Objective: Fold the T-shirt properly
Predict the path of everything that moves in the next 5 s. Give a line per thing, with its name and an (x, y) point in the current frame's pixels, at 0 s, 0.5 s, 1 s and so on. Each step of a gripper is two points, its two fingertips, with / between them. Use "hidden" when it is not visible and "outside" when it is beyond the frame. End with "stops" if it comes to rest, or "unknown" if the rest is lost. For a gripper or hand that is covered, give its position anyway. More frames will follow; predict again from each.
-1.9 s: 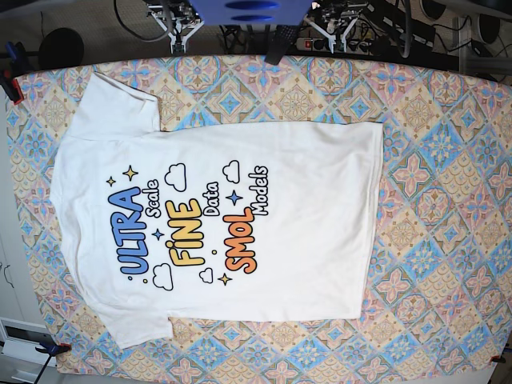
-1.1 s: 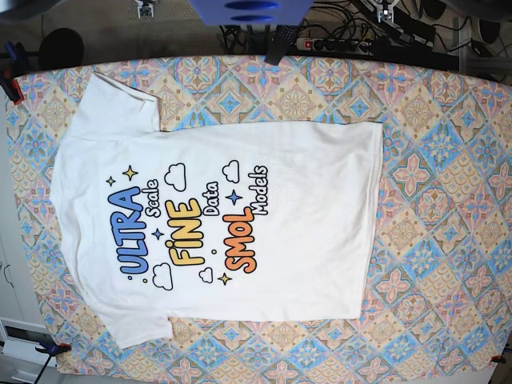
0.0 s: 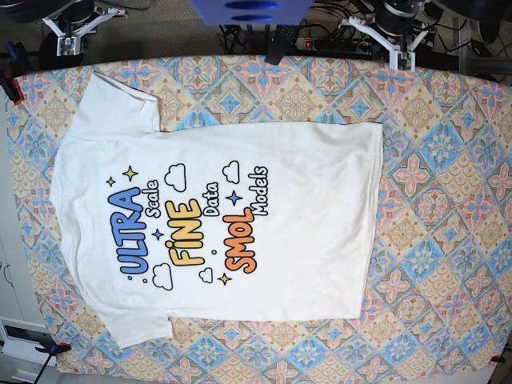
white printed T-shirt: (209, 217) (209, 217) (209, 217) (209, 217) (212, 214) (214, 212) (214, 211) (214, 211) (213, 205) (215, 180) (214, 175)
robot's left gripper: (373, 56)/(372, 56) (384, 111)/(372, 117) (371, 122)/(364, 131) (356, 133)/(351, 140) (353, 123)/(353, 124) (364, 121)/(363, 122) (363, 119)/(362, 120) (363, 119)/(362, 120) (362, 118)/(362, 119) (372, 88)/(371, 88) (374, 90)/(373, 90)
robot's right gripper: (87, 40)/(87, 40) (92, 54)/(92, 54) (93, 60)/(92, 60) (96, 62)/(95, 62) (95, 89)/(84, 84) (99, 83)/(86, 76) (108, 90)/(98, 80) (118, 88)/(109, 79) (105, 75)/(105, 74) (88, 41)/(88, 41) (83, 49)/(82, 48)

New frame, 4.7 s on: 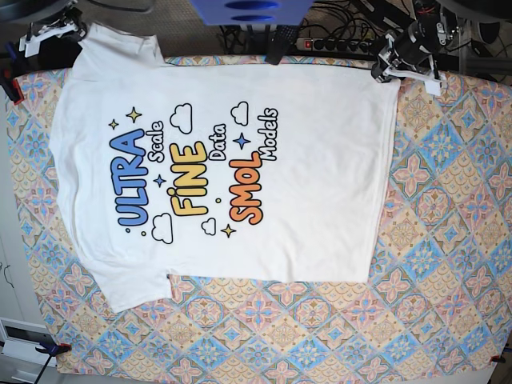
white printed T-shirt: (216, 168) (212, 179) (210, 199) (210, 204) (210, 204) (210, 204) (210, 203) (211, 200) (210, 189) (208, 174) (207, 159)
robot's left gripper: (373, 78)/(373, 79) (375, 113)/(374, 113) (368, 172)/(368, 173) (363, 201)/(363, 202) (370, 173)/(358, 189) (372, 142)/(361, 159) (362, 149)/(356, 163) (362, 143)/(362, 144) (364, 137)/(363, 138) (367, 127)/(366, 128) (370, 90)/(369, 92)
robot's right gripper: (89, 30)/(88, 30) (80, 60)/(80, 60) (74, 135)/(73, 134) (94, 167)/(94, 166) (91, 174)/(83, 169) (80, 138)/(72, 133) (82, 132)/(74, 127) (92, 112)/(85, 105) (99, 127)/(89, 113) (95, 116)/(94, 115) (81, 73)/(81, 72)

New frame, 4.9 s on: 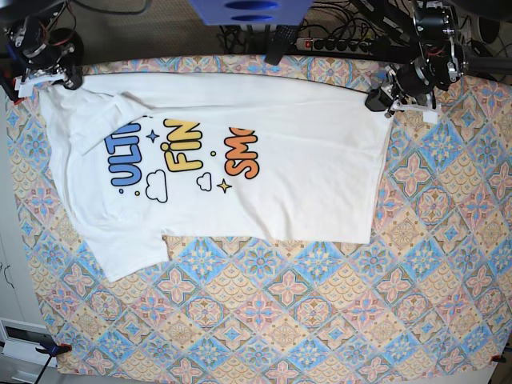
white printed T-shirt: (206, 162) (210, 145) (210, 144) (210, 144) (210, 144) (210, 144) (210, 143) (212, 141) (217, 138) stops
robot's left gripper: (370, 102)/(369, 103) (371, 80)/(370, 81) (399, 85)/(391, 95) (417, 145)/(408, 156) (403, 195)/(392, 206) (382, 200)/(369, 209) (348, 199)/(336, 206) (347, 186)/(345, 186) (370, 183)/(368, 183) stops
robot's right gripper: (83, 78)/(83, 77) (83, 71)/(82, 69) (86, 70)/(79, 62) (67, 75)/(60, 66) (53, 122)/(44, 115) (71, 145)/(59, 139) (68, 156)/(55, 151) (84, 175)/(72, 171) (95, 212)/(80, 214) (108, 206)/(94, 209) (104, 213)/(90, 215)

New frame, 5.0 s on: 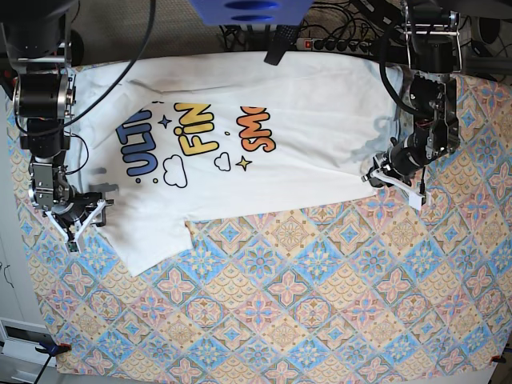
white printed T-shirt: (217, 138) (217, 138) (218, 138) (218, 138) (219, 138) (218, 138) (217, 133) (214, 120) (211, 108) stops
robot's left gripper: (370, 180)/(369, 180) (369, 178)/(368, 178) (369, 183)/(367, 183) (375, 181)/(374, 182) (374, 182)/(373, 182) (374, 182)/(372, 182) (373, 174)/(372, 174) (372, 151)/(371, 152) (378, 126)/(376, 126) (376, 110)/(374, 111) (383, 115)/(368, 118)
robot's right gripper: (104, 213)/(90, 215) (93, 209)/(79, 209) (90, 211)/(74, 210) (98, 202)/(81, 204) (112, 195)/(104, 198) (104, 201)/(103, 201) (80, 197)/(79, 197) (69, 166)/(68, 167) (71, 149)/(70, 149) (74, 137)/(72, 137) (68, 135)/(56, 138)

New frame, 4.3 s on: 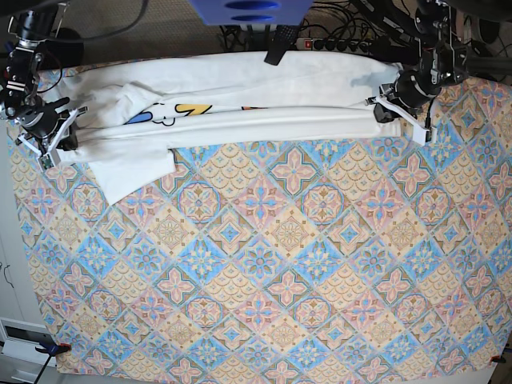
white printed T-shirt: (210, 106) (211, 105) (211, 105) (211, 105) (211, 105) (211, 105) (212, 104) (215, 102) (221, 100) stops
robot's left gripper: (378, 115)/(377, 115) (382, 113)/(366, 114) (391, 123)/(377, 128) (383, 133)/(372, 140) (396, 136)/(385, 144) (410, 146)/(403, 156) (413, 147)/(406, 157) (413, 151)/(406, 161) (413, 150)/(406, 160) (411, 133)/(399, 140) (407, 111)/(391, 114)
robot's right gripper: (73, 138)/(71, 138) (77, 130)/(66, 134) (56, 159)/(45, 163) (99, 174)/(83, 183) (105, 172)/(86, 178) (115, 173)/(96, 180) (122, 178)/(121, 178) (92, 154)/(91, 155) (82, 110)/(81, 111) (81, 100)/(68, 109) (72, 104)/(59, 113)

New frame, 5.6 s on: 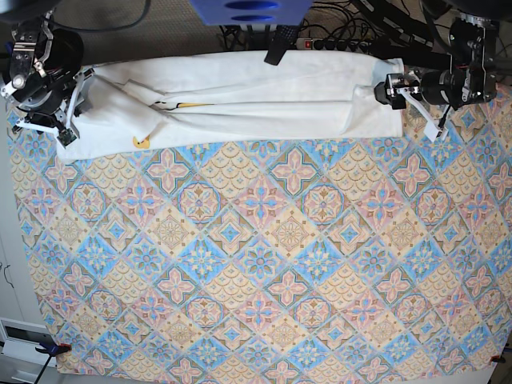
white printed T-shirt: (223, 101) (223, 101) (225, 101) (233, 109) (271, 116) (256, 115) (244, 113) stops
robot's left gripper: (407, 86)/(377, 88) (388, 82)/(360, 83) (383, 83)/(373, 83) (388, 117)/(386, 117) (443, 135)/(441, 136) (385, 135)/(383, 136) (318, 119)/(316, 119) (326, 133)/(308, 131) (397, 137)/(380, 140) (393, 133)/(377, 137) (393, 135)/(377, 139)
robot's right gripper: (73, 105)/(60, 113) (73, 104)/(60, 113) (73, 105)/(60, 113) (74, 105)/(61, 113) (74, 104)/(61, 113) (76, 103)/(63, 111) (76, 105)/(63, 113) (76, 112)/(63, 121) (95, 108)/(82, 116) (118, 96)/(95, 103) (135, 101)/(114, 104)

